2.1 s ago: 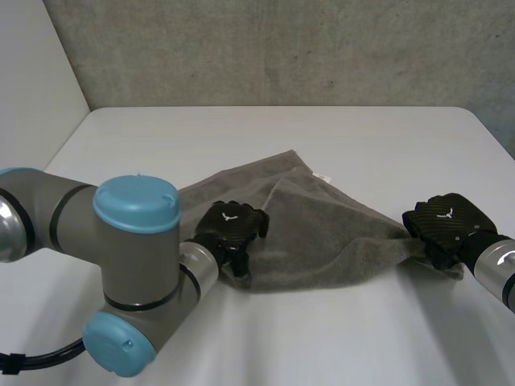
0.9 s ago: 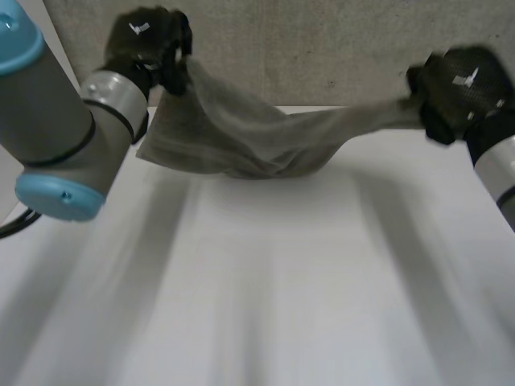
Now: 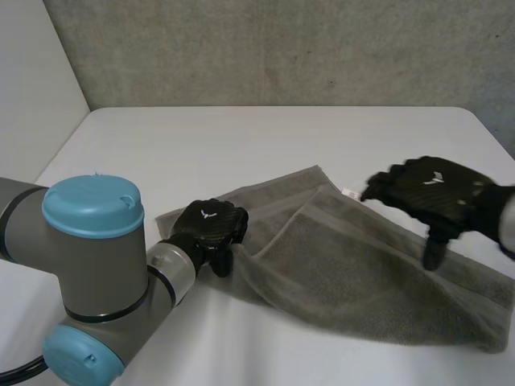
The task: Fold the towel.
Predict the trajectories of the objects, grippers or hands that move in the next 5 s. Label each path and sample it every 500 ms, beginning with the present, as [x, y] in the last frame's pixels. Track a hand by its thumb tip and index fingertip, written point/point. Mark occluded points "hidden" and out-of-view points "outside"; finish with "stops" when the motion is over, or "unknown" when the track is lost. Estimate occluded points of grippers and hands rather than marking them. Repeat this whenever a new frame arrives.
gray towel: [341, 263] [341, 263] [341, 263] [339, 261] [338, 262] [333, 253] [272, 108] [262, 171] [262, 206] [266, 208] [272, 208]
left hand: [224, 273]/[239, 242] [220, 284]/[237, 251] [220, 279]/[237, 246] [215, 244]/[228, 214] [207, 268]/[222, 238] [206, 263]/[220, 231] [178, 75]/[181, 47] [197, 207]/[211, 175] [215, 276]/[236, 236] [213, 279]/[235, 238] [207, 274]/[229, 229]
right hand: [430, 267]/[363, 197] [319, 243]/[283, 209] [315, 224]/[288, 200] [316, 219]/[288, 185] [317, 235]/[288, 203] [317, 206]/[293, 179] [362, 70]/[349, 39] [349, 204]/[323, 179] [371, 269]/[338, 235] [389, 257]/[357, 221] [399, 255]/[372, 227]

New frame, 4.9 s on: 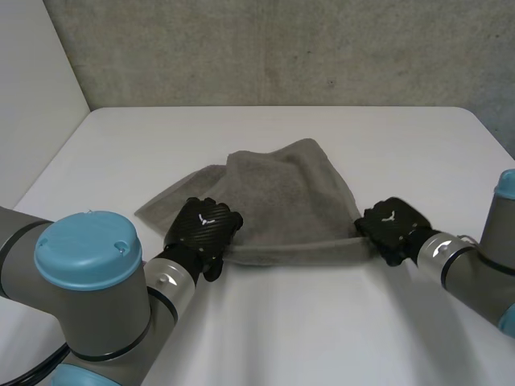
gray towel: [266, 208] [296, 206] [301, 206] [300, 207] [301, 196] [290, 163] [279, 102] [274, 28] [274, 175] [286, 179] [289, 192]
left hand: [212, 277]/[233, 236] [187, 261]/[209, 200] [185, 252]/[203, 210] [193, 251]/[208, 225] [189, 222]/[203, 197] [137, 120]/[152, 82] outside outside [166, 213]/[185, 177] [132, 219]/[159, 175] [153, 203]/[178, 158]
right hand: [389, 261]/[360, 232] [438, 233]/[418, 207] [446, 231]/[428, 205] [445, 230]/[428, 205] [454, 204]/[437, 177] [491, 121]/[468, 89] outside outside [380, 229]/[354, 199] [453, 219]/[416, 180] [436, 209]/[405, 169]

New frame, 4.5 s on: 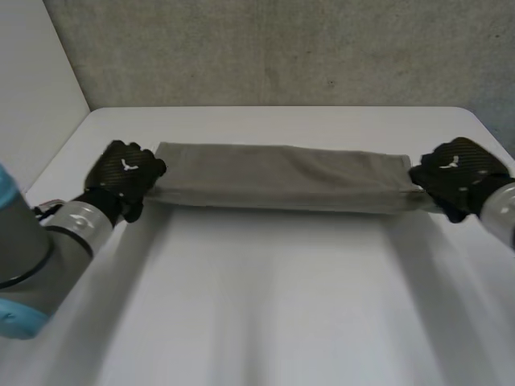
gray towel: [286, 179] [289, 192] [292, 205] [294, 216] [296, 216] [296, 216] [296, 216] [296, 216] [299, 215] [358, 219] [294, 224]
left hand: [132, 219]/[159, 175] [153, 203]/[178, 158] [173, 187]/[197, 140] [188, 178]/[212, 129] [179, 195]/[208, 143] [172, 175]/[201, 121] [171, 179]/[198, 117] [172, 214]/[199, 141] [185, 237]/[213, 160] [176, 223]/[203, 139] [175, 209]/[200, 121]
right hand: [453, 219]/[416, 180] [436, 209]/[405, 169] [419, 199]/[395, 157] [407, 193]/[387, 147] [420, 204]/[394, 144] [422, 215]/[392, 149] [426, 234]/[397, 173] [437, 259]/[411, 206] [441, 250]/[421, 227] [513, 211]/[509, 176] [262, 224]/[234, 187]

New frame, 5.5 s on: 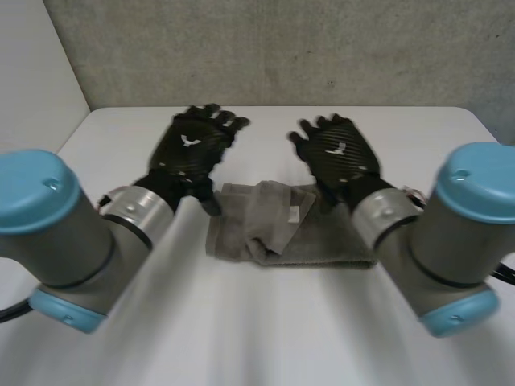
gray towel: [290, 225] [290, 225] [288, 224] [286, 223] [290, 224] [295, 226] [288, 230] [299, 228] [317, 227] [309, 229] [294, 227]
left hand: [216, 213]/[247, 121] [303, 269]/[341, 193] [266, 251]/[295, 178] [229, 233]/[248, 162] [225, 231]/[242, 157] [229, 233]/[247, 153] [220, 235]/[237, 153] [256, 248]/[278, 161] [282, 251]/[305, 177] [233, 219]/[237, 144] [208, 215]/[207, 134]
right hand: [325, 209]/[292, 137] [366, 254]/[343, 181] [368, 264]/[344, 204] [371, 274]/[345, 226] [369, 253]/[343, 211] [367, 224]/[341, 187] [322, 207]/[291, 169] [334, 243]/[319, 213] [373, 256]/[354, 227] [381, 251]/[361, 218] [321, 251]/[298, 221]

